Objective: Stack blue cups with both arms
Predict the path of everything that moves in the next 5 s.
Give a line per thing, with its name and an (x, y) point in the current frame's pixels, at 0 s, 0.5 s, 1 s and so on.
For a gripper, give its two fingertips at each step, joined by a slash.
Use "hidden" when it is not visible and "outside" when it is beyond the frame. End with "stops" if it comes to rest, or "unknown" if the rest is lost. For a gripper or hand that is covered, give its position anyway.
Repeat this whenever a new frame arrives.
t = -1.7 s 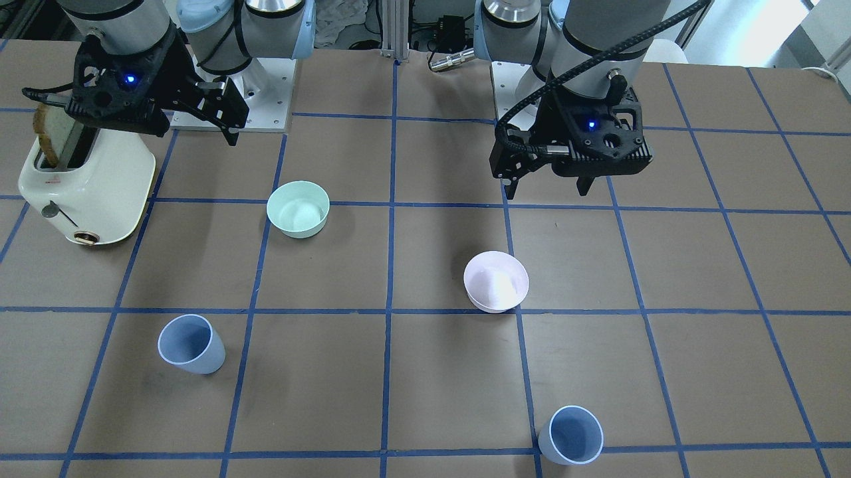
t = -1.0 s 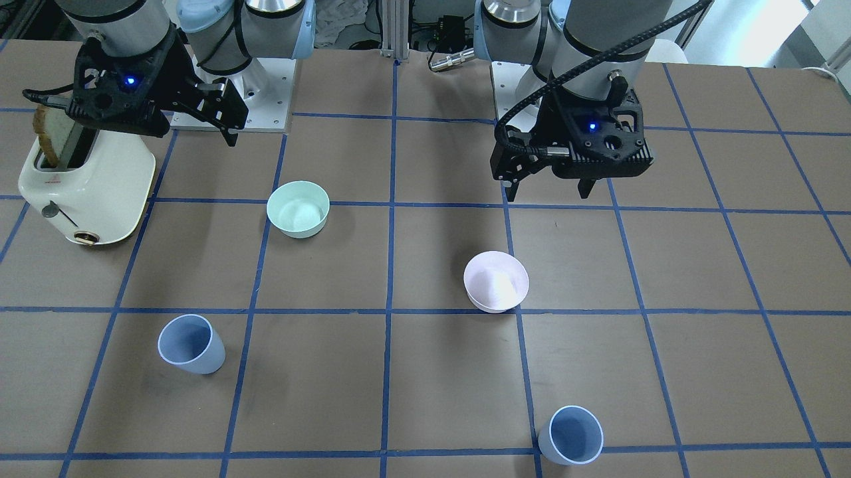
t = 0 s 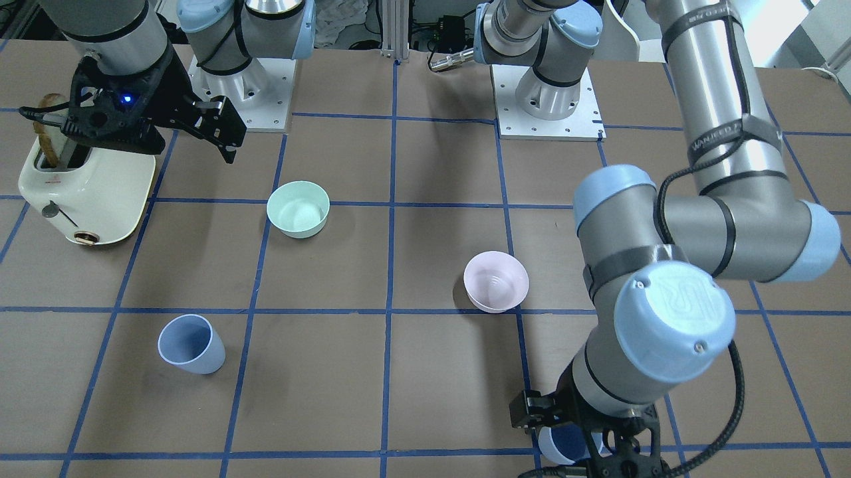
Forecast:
blue cup: (572, 436) (572, 436) (557, 433) (532, 429) (508, 424) (422, 359) (395, 326) (392, 306) (390, 292) stops
blue cup: (191, 344) (191, 344) (191, 344) (191, 344) (191, 344) (191, 344) (191, 344) (191, 344) (193, 342) (199, 335) (205, 328)
robot's left gripper: (592, 420)/(526, 422) (584, 442)/(524, 440) (567, 440)/(523, 438) (546, 439)/(543, 439) (500, 414)/(497, 414) (383, 349)/(380, 349) (371, 302)/(368, 303) (375, 301)/(367, 301) (404, 276)/(356, 279) (475, 177)/(407, 180) (538, 130)/(475, 135)
robot's right gripper: (230, 158)/(164, 149) (230, 159)/(164, 150) (228, 160)/(162, 151) (228, 161)/(162, 152) (228, 162)/(162, 153) (206, 169)/(139, 162) (145, 225)/(74, 231) (143, 307)/(78, 318) (168, 335)/(109, 347) (183, 340)/(139, 349) (169, 338)/(164, 339)

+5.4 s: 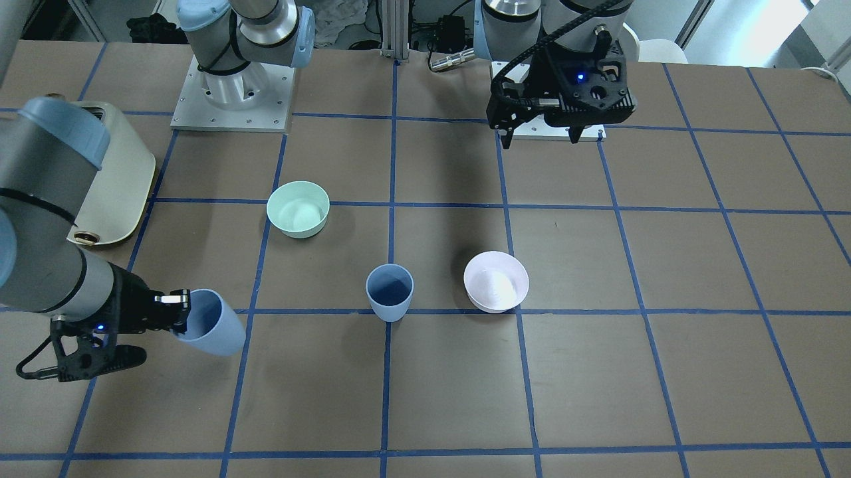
blue cup: (210, 323) (304, 274) (350, 257) (366, 261) (381, 265) (384, 272) (388, 280) stops
robot's left gripper: (570, 142)/(508, 147) (615, 164)/(552, 170) (617, 173)/(554, 179) stops
robot's right gripper: (185, 324)/(182, 325) (278, 271)/(275, 272) (337, 243)/(334, 244) (348, 250)/(346, 250) (355, 261)/(353, 261) (359, 267)/(357, 267) (360, 270)/(355, 270) (374, 269)/(337, 271) (340, 268)/(277, 270) (289, 222)/(224, 226) (273, 182)/(209, 185)

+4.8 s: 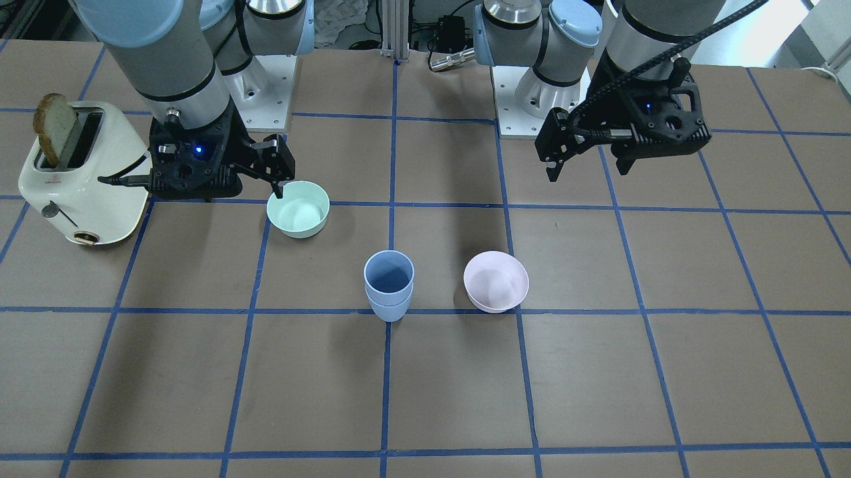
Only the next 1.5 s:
robot's right gripper: (277, 192)/(213, 195) (263, 165)/(198, 167) (231, 161)/(163, 160) (229, 159)/(161, 158)

